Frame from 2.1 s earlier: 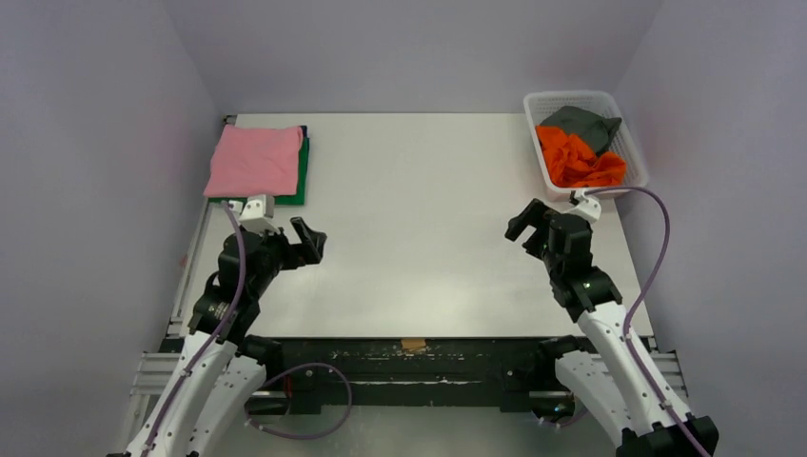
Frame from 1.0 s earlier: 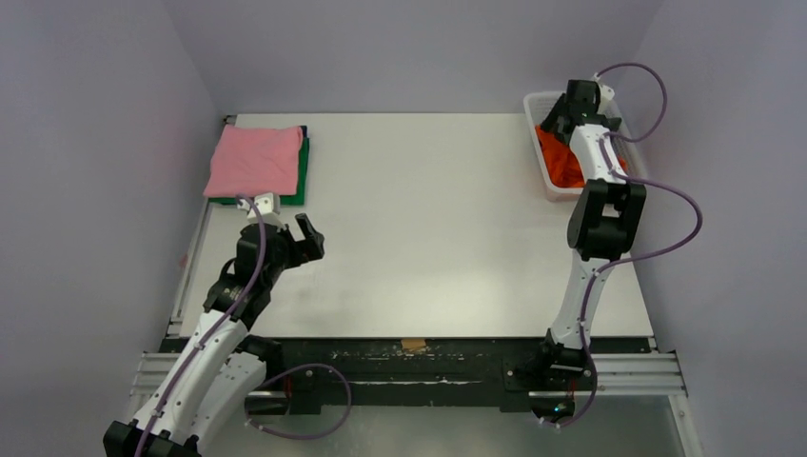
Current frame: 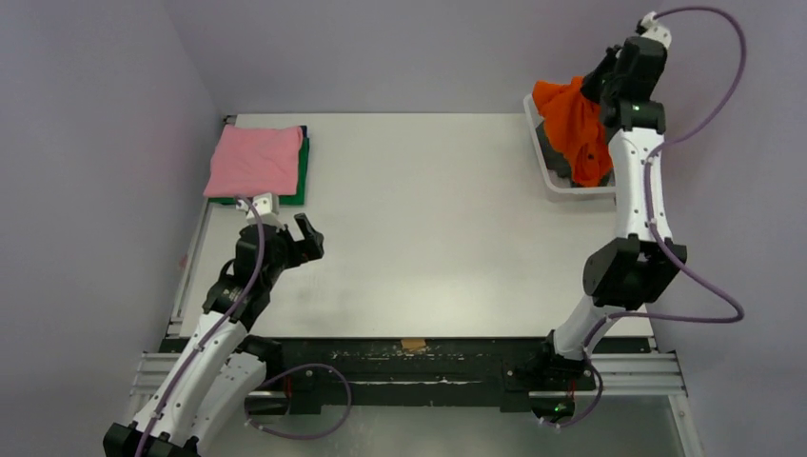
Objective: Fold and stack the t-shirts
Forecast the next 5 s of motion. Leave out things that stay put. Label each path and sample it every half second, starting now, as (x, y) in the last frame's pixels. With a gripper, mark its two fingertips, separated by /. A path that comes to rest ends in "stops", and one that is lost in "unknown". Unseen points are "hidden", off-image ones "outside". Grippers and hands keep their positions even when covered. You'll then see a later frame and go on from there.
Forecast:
orange t-shirt: (576, 128) (519, 163) (455, 220) (415, 255) (415, 252) (415, 250) (410, 240) (393, 246) (384, 256) (406, 244) (406, 243)
robot's left gripper: (285, 243)/(321, 235) (283, 250)/(317, 238) (282, 275)/(315, 258) (314, 276)/(345, 260) (347, 259)/(363, 249) (354, 249)/(355, 248) (312, 217)/(313, 216) (210, 209)/(212, 209) (263, 171)/(264, 171) (301, 166)/(335, 155) (346, 270)/(380, 266)
robot's right gripper: (587, 79)/(589, 80) (436, 63)/(437, 62) (474, 204)/(501, 205) (392, 270)/(414, 259) (398, 274)/(401, 273) (443, 242)/(444, 242) (513, 195)/(515, 196) (589, 159)/(591, 159) (536, 187)/(538, 188) (516, 207)/(546, 220) (486, 225)/(516, 235)

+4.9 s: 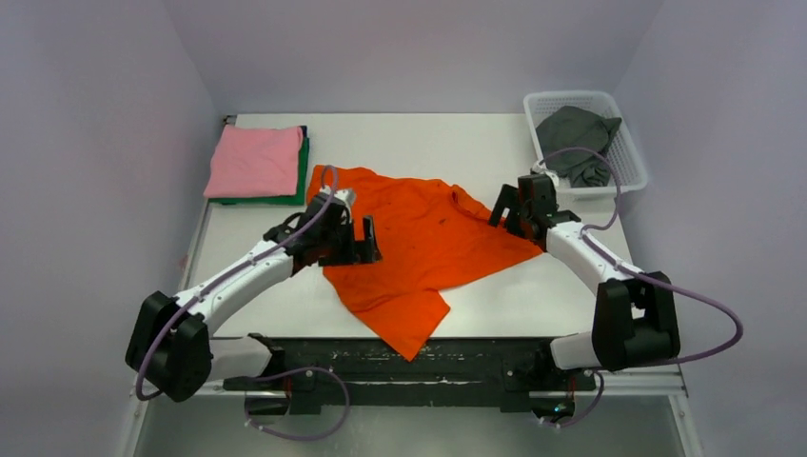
orange t-shirt: (406, 244) (403, 239) (401, 233) (399, 231) (398, 231) (397, 230) (389, 224) (387, 234) (366, 300) (381, 276) (394, 243)
robot's left gripper: (346, 259)/(380, 256) (365, 236)/(396, 226) (343, 228)/(376, 218) (311, 301)/(346, 291) (340, 285)/(341, 285) (335, 292)/(336, 292) (319, 242)/(320, 241) (156, 181)/(157, 182) (147, 200)/(149, 202) (241, 149)/(243, 149) (331, 118)/(341, 117)
robot's right gripper: (493, 220)/(524, 231) (448, 238)/(478, 243) (436, 244)/(471, 249) (483, 271)/(517, 283) (482, 282)/(511, 292) (488, 282)/(497, 286) (492, 239)/(493, 239) (582, 160)/(583, 160) (604, 180)/(605, 179) (557, 173)/(558, 173) (518, 164)/(523, 167)

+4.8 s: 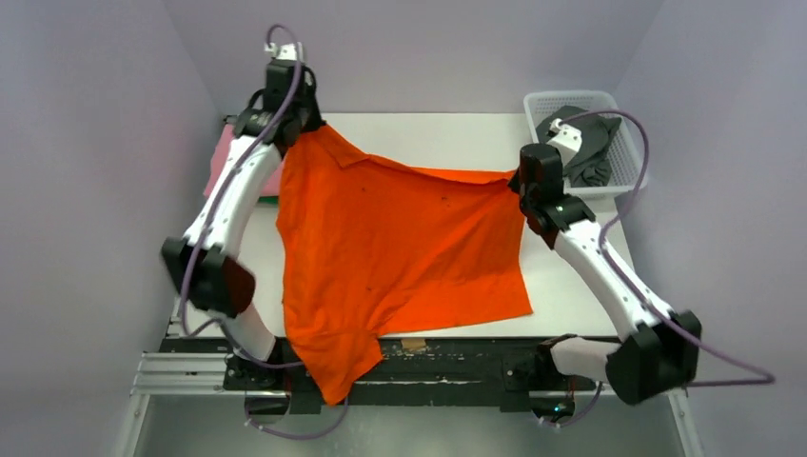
orange t-shirt: (383, 250) (416, 229) (416, 228) (416, 228) (416, 228) (416, 228) (416, 228) (416, 229) (417, 232) (417, 235) (419, 228)
robot's left gripper: (314, 116)/(315, 116) (318, 150)/(349, 141) (333, 172)/(367, 163) (335, 285)/(370, 278) (328, 335)/(349, 332) (334, 333)/(337, 333) (342, 323)/(344, 323) (343, 327)/(345, 327) (343, 330)/(345, 330) (343, 344)/(345, 344) (364, 282)/(365, 281)
robot's right gripper: (524, 171)/(526, 171) (501, 141)/(524, 153) (485, 194)/(514, 206) (486, 228)/(517, 243) (493, 229)/(523, 246) (496, 232)/(525, 249) (521, 259)/(549, 279) (523, 277)/(539, 292) (528, 285)/(529, 286) (532, 292)/(533, 293) (525, 267)/(526, 268)

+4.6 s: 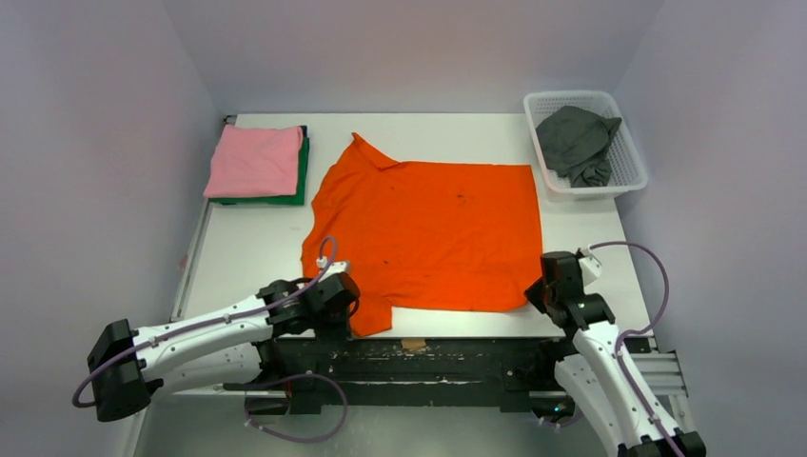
orange t-shirt: (417, 236) (419, 225) (421, 214) (421, 210) (421, 210) (419, 220) (415, 249) (415, 264) stops
robot's left gripper: (350, 335)/(351, 335) (363, 264)/(364, 264) (351, 226)/(353, 225) (353, 199)/(357, 198) (337, 195)/(370, 187) (349, 232)/(379, 221) (341, 282)/(373, 271) (334, 290)/(365, 277) (325, 261)/(359, 249) (333, 187)/(361, 176) (346, 187)/(347, 187)
robot's right gripper: (530, 292)/(531, 293) (525, 256)/(526, 257) (531, 237)/(532, 238) (532, 226)/(535, 228) (525, 207)/(547, 225) (473, 227)/(500, 238) (474, 264)/(499, 273) (472, 287)/(496, 298) (486, 260)/(518, 276) (490, 246)/(524, 262) (496, 244)/(530, 261)

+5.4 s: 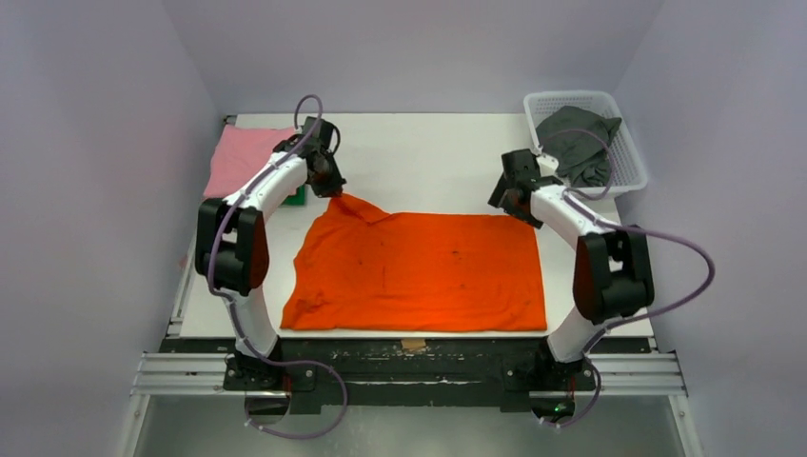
orange t-shirt: (414, 270) (415, 273) (416, 275) (417, 277) (417, 285) (419, 289) (417, 290) (414, 286) (407, 272) (401, 258) (400, 246)
robot's left gripper: (339, 195)/(341, 194) (340, 218)/(341, 217) (336, 226)/(337, 226) (334, 241)/(335, 241) (320, 276)/(321, 276) (318, 313)/(320, 312) (303, 322)/(335, 302) (340, 284)/(370, 265) (380, 208)/(405, 188) (408, 180)/(425, 156) (404, 170)/(420, 144)
robot's right gripper: (502, 206)/(532, 220) (509, 201)/(535, 208) (524, 222)/(535, 225) (529, 219)/(530, 220) (528, 225)/(529, 225) (536, 235)/(537, 235) (526, 238)/(560, 259) (464, 256)/(497, 264) (437, 261)/(467, 265) (375, 300)/(404, 292) (400, 318)/(431, 305)

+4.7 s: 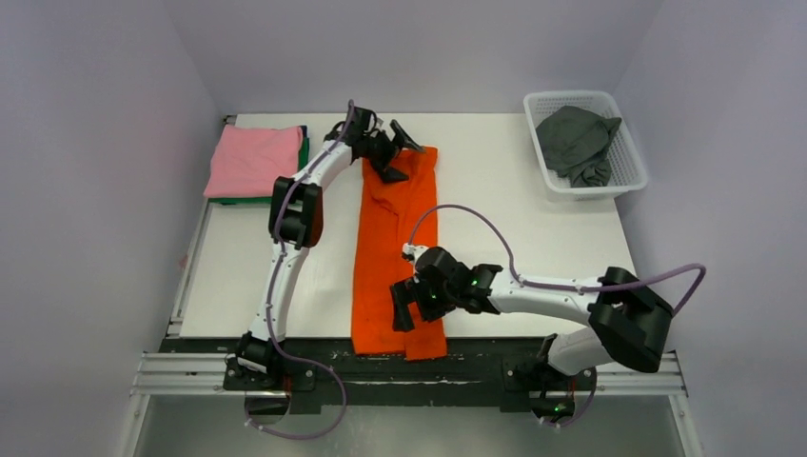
orange t-shirt: (398, 254) (401, 238) (402, 227) (402, 227) (402, 227) (402, 234) (400, 237) (398, 215) (398, 206) stops
robot's left gripper: (408, 178)/(423, 152) (402, 156)/(415, 131) (383, 128)/(405, 106) (349, 292)/(379, 287) (361, 317)/(375, 314) (371, 326)/(372, 325) (377, 317)/(379, 317) (371, 253)/(372, 252) (366, 218)/(368, 217) (348, 213)/(377, 199) (354, 270)/(373, 262)
robot's right gripper: (394, 327)/(423, 313) (407, 302)/(441, 294) (426, 283)/(460, 283) (443, 305)/(471, 307) (445, 308)/(456, 309) (448, 319)/(449, 319) (433, 307)/(434, 307) (433, 243)/(435, 243) (428, 203)/(429, 204) (422, 188)/(451, 195) (433, 240)/(452, 244)

